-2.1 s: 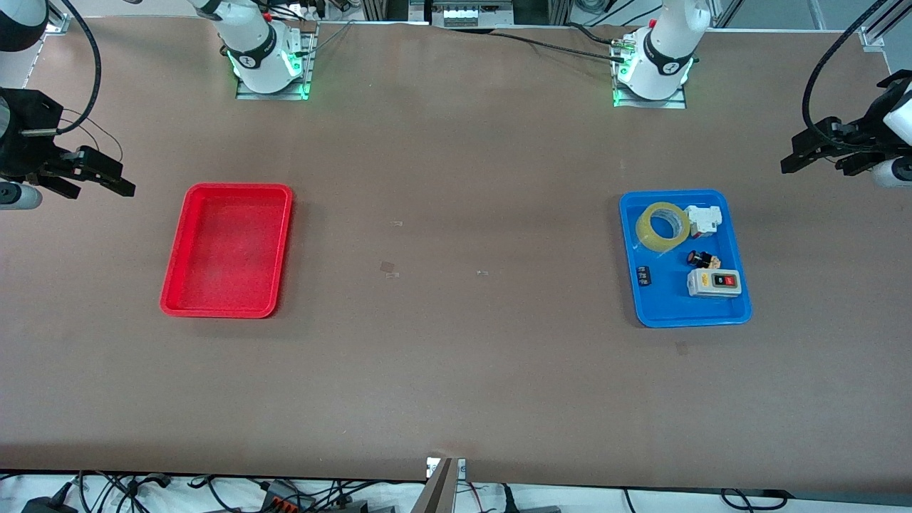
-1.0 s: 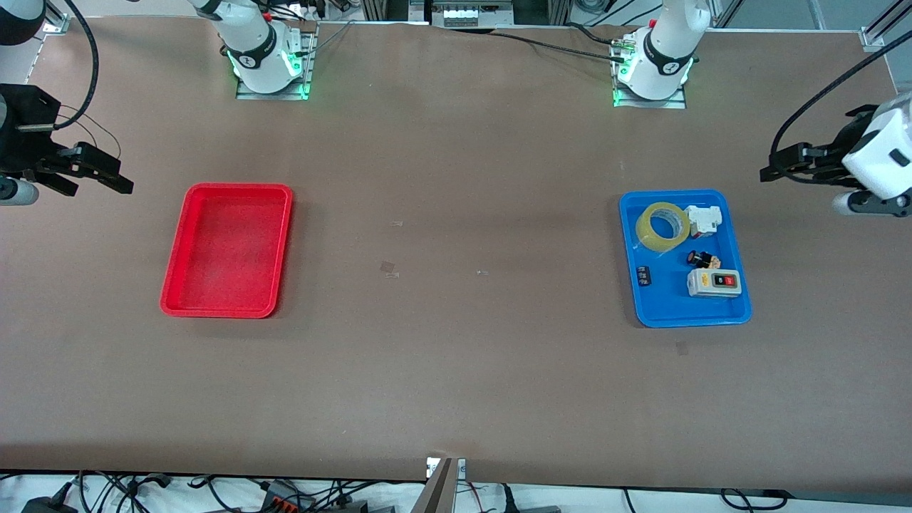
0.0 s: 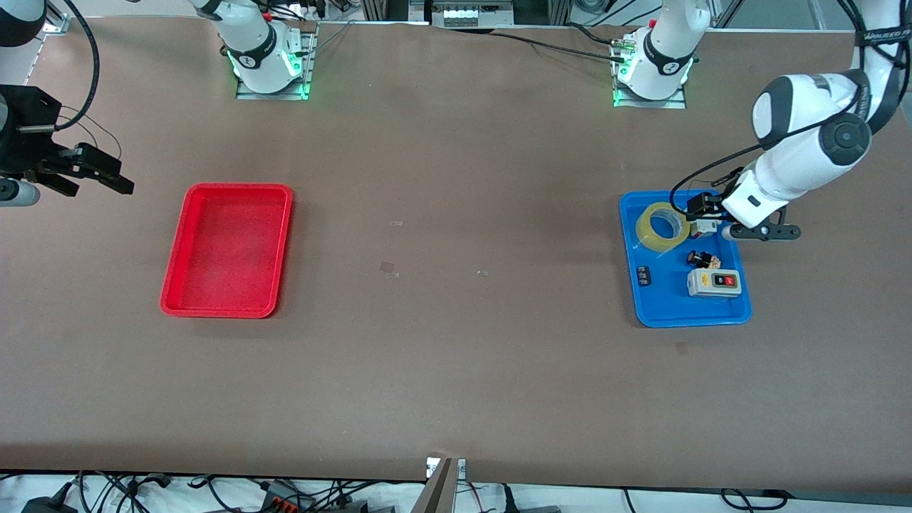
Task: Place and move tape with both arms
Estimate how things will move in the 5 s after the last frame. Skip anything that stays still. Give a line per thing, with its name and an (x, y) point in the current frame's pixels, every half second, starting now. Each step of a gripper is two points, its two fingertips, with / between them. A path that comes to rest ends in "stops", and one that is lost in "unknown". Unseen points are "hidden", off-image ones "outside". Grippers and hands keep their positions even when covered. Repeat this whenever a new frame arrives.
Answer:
yellow tape roll: (663, 227) (663, 227) (663, 227) (663, 227) (635, 228) (574, 232) (512, 236) (453, 234) (432, 229) stops
robot's left gripper: (691, 216)/(731, 217) (674, 228)/(711, 231) (666, 230)/(703, 234) (664, 230)/(700, 234) (675, 233)/(684, 235) (677, 233)/(686, 234) (543, 234)/(552, 232) (457, 228)/(465, 225) (438, 235)/(463, 224) (509, 238)/(546, 216) (644, 223)/(688, 209)
robot's right gripper: (69, 187)/(123, 187) (69, 187)/(123, 187) (69, 187)/(123, 187) (69, 187)/(123, 187) (69, 187)/(123, 187) (69, 187)/(123, 187) (69, 187)/(123, 187) (69, 187)/(123, 187) (72, 189)/(125, 189) (117, 196)/(169, 191) (214, 228)/(258, 217)

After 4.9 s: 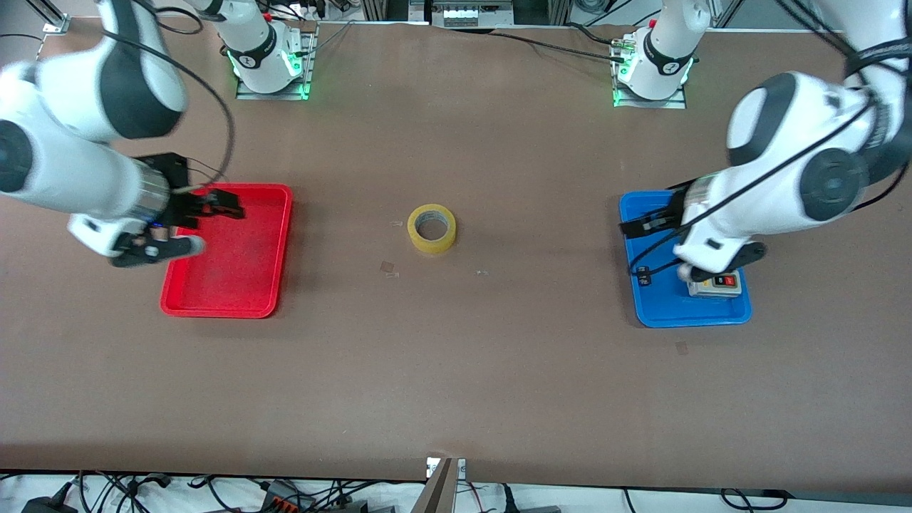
yellow tape roll: (432, 228) (432, 228) (432, 228) (432, 228) (432, 231) (392, 243) (332, 247) (268, 243) (233, 239) stops
robot's left gripper: (624, 227)/(667, 211) (679, 206)/(727, 197) (761, 175)/(815, 179) (792, 170)/(855, 178) (795, 165)/(856, 172) (794, 167)/(856, 175) (793, 169)/(854, 176) (792, 169)/(853, 175) (791, 171)/(851, 172) (785, 175)/(842, 176) (786, 176)/(843, 177)
robot's right gripper: (188, 221)/(234, 212) (316, 242)/(357, 234) (388, 237)/(426, 235) (393, 233)/(430, 231) (404, 231)/(422, 230) (388, 236)/(397, 236) (247, 257)/(256, 258) (205, 245)/(213, 245) (206, 237)/(215, 236) (190, 240)/(221, 239) (102, 223)/(153, 223)

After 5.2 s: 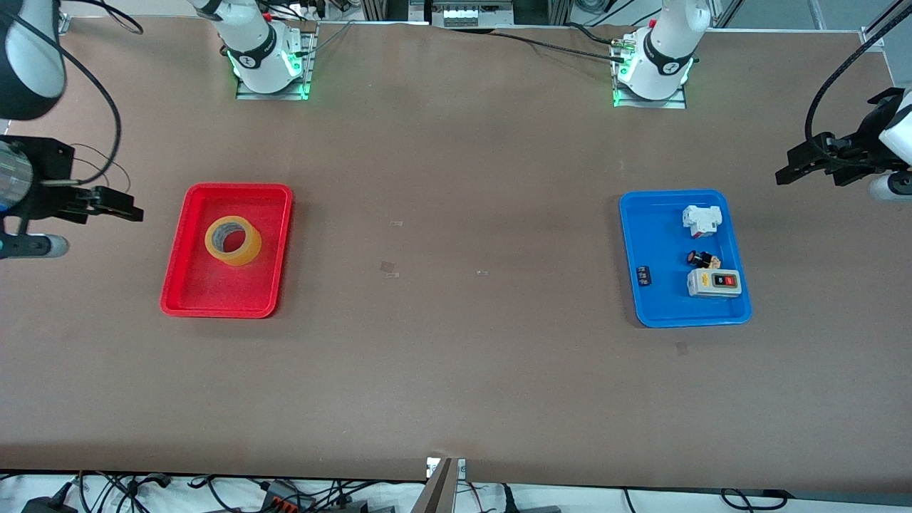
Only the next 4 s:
robot's right gripper: (78, 215)/(132, 215) (66, 233)/(122, 232) (58, 240)/(114, 239) (79, 209)/(132, 208) (80, 192)/(133, 191) (76, 189)/(130, 188) stops

